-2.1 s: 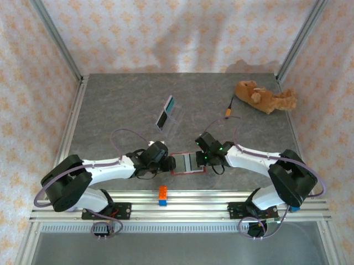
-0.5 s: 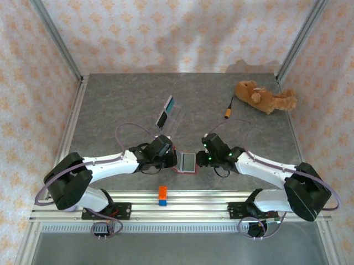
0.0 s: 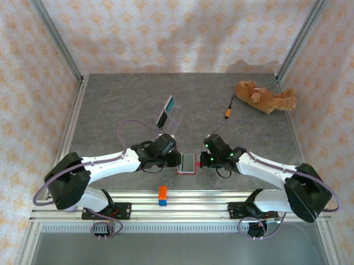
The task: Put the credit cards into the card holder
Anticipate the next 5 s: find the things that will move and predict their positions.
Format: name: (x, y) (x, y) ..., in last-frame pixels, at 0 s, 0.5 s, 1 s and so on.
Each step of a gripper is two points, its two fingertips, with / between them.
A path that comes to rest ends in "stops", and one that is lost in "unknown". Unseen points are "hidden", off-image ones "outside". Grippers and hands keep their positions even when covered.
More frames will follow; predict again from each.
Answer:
robot's left gripper: (176, 160)/(179, 160) (187, 163)/(193, 162) (187, 164)/(192, 163) (188, 164)/(192, 164) (188, 164)/(192, 164) (184, 163)/(188, 162) stops
robot's right gripper: (203, 160)/(203, 160) (201, 161)/(201, 161) (200, 162)/(204, 162) (199, 161)/(205, 161) (202, 161)/(202, 161) (200, 160)/(203, 160) (202, 159)/(202, 159) (199, 157)/(199, 157) (194, 158)/(194, 158) (192, 160)/(192, 160) (191, 160)/(191, 160)

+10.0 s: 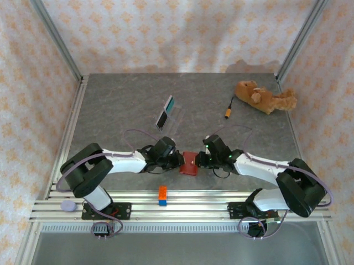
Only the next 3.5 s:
robot's left gripper: (182, 162)/(184, 161) (159, 141)/(172, 139) (106, 131)/(130, 129) (90, 138)/(111, 132) (103, 131)/(123, 130) (108, 125)/(128, 125) (107, 122)/(127, 121) (107, 122)/(126, 121)
robot's right gripper: (196, 161)/(198, 161) (197, 132)/(215, 132) (228, 130)/(251, 131) (245, 134)/(266, 138) (239, 123)/(258, 126) stops

